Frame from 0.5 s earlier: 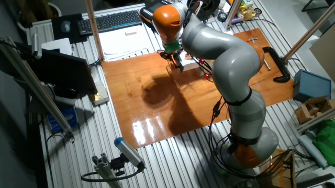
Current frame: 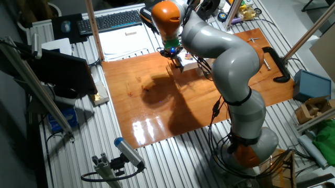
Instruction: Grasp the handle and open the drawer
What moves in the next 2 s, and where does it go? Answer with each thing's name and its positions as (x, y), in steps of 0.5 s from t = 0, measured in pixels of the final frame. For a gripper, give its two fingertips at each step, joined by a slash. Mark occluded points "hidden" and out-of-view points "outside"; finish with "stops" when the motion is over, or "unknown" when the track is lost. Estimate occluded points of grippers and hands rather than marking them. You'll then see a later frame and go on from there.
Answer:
gripper: (171, 58)/(172, 58) (174, 56)/(174, 56) (176, 57)/(176, 57) (182, 58)/(182, 58) (186, 58)/(186, 58)

